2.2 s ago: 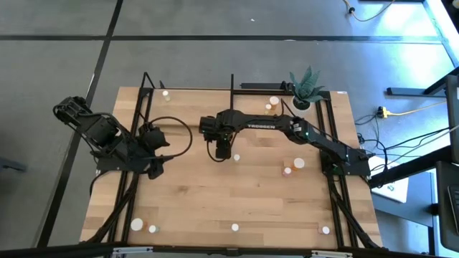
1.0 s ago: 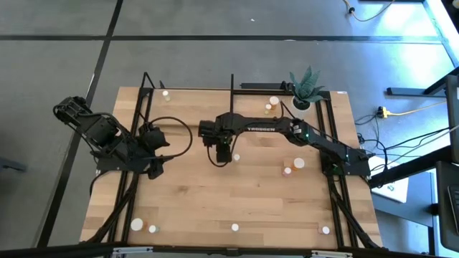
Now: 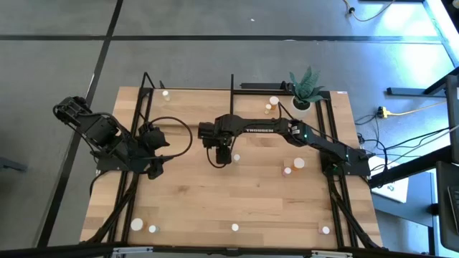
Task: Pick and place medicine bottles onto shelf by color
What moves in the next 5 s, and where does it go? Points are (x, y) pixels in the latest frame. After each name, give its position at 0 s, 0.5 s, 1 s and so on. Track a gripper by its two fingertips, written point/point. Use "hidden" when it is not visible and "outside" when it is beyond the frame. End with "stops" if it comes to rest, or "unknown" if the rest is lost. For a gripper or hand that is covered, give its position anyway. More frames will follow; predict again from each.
robot's left gripper: (170, 146)/(173, 158) (169, 146)/(173, 158) (171, 147)/(174, 159) (188, 145)/(190, 157) (208, 145)/(208, 157) (216, 141)/(216, 152) (222, 144)/(221, 154) stops
robot's right gripper: (221, 151)/(221, 144) (222, 152)/(222, 142) (223, 149)/(224, 138) (231, 149)/(231, 136) (254, 142)/(252, 128) (257, 140)/(256, 125) (256, 132)/(256, 118) stops

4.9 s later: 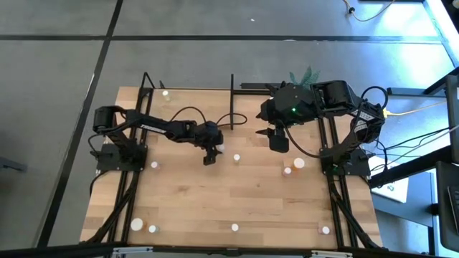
green medicine bottle: (222, 149) (222, 149) (222, 149) (215, 138) hidden hidden hidden hidden hidden hidden hidden
robot's left gripper: (222, 145)/(222, 154) (222, 145)/(223, 152) (223, 147)/(223, 151) (217, 139)/(218, 143) (196, 105)/(199, 109) (181, 93)/(184, 96) stops
robot's right gripper: (256, 133)/(257, 118) (256, 133)/(257, 118) (256, 133)/(257, 118) (256, 133)/(257, 118) (254, 130)/(255, 115) (252, 118)/(255, 104) (249, 114)/(253, 100) (248, 108)/(253, 95) stops

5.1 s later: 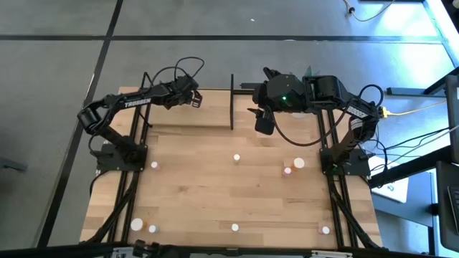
robot's left gripper: (184, 94)/(188, 95) (183, 96)/(187, 97) (182, 95)/(186, 96) (181, 95)/(185, 96) (179, 96)/(186, 97) (178, 95)/(186, 96) (179, 89)/(187, 92) (187, 106)/(192, 114) (191, 134)/(192, 144) (183, 133)/(183, 144) (182, 132)/(183, 143)
robot's right gripper: (248, 109)/(252, 95) (248, 109)/(252, 95) (248, 109)/(252, 95) (248, 109)/(252, 95) (248, 109)/(252, 95) (248, 109)/(252, 95) (248, 109)/(252, 95) (248, 109)/(252, 95) (244, 111)/(248, 97) (261, 137)/(261, 124) (285, 157)/(284, 144)

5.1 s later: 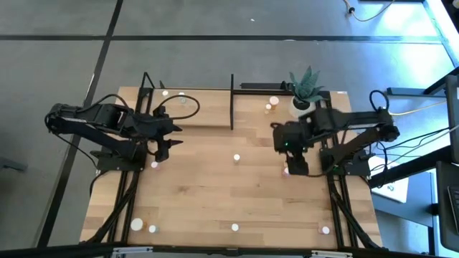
robot's right gripper: (286, 163)/(286, 150) (286, 175)/(285, 164) (290, 177)/(288, 167) (288, 175)/(287, 164) (287, 176)/(286, 165) (291, 177)/(290, 166) (287, 176)/(286, 166) (285, 175)/(284, 168) (284, 174)/(284, 169) (274, 164)/(275, 159) (255, 148)/(256, 142)

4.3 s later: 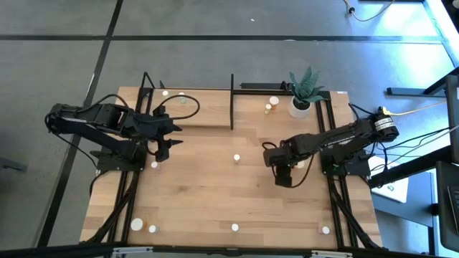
robot's left gripper: (182, 131)/(183, 141) (182, 131)/(183, 141) (182, 131)/(183, 141) (182, 131)/(183, 142) (182, 131)/(183, 142) (182, 131)/(183, 142) (182, 131)/(183, 142) (181, 132)/(182, 142) (181, 132)/(182, 142) (191, 135)/(192, 145) (213, 140)/(212, 150)
robot's right gripper: (278, 171)/(279, 166) (264, 152)/(265, 147) (238, 141)/(238, 135) (228, 146)/(228, 141) (226, 152)/(226, 147) (226, 154)/(226, 149) (225, 154)/(226, 148) (223, 153)/(224, 145) (224, 144)/(226, 136) (233, 126)/(235, 116) (249, 124)/(249, 112)

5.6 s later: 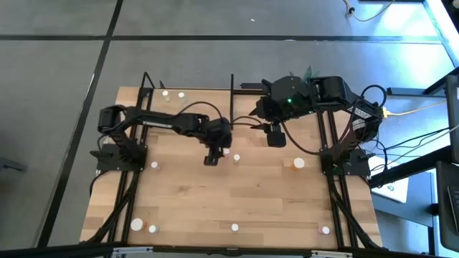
pink medicine bottle: (226, 153) (226, 153) (226, 153) (226, 153) (226, 153) (226, 153) (226, 153) hidden hidden hidden (214, 131)
robot's left gripper: (226, 148)/(224, 156) (229, 146)/(227, 154) (229, 147)/(227, 155) (229, 147)/(227, 155) (229, 145)/(227, 154) (225, 148)/(224, 156) (227, 148)/(226, 156) (228, 148)/(227, 156) (227, 150)/(226, 156) (227, 150)/(226, 155) (217, 135)/(217, 140)

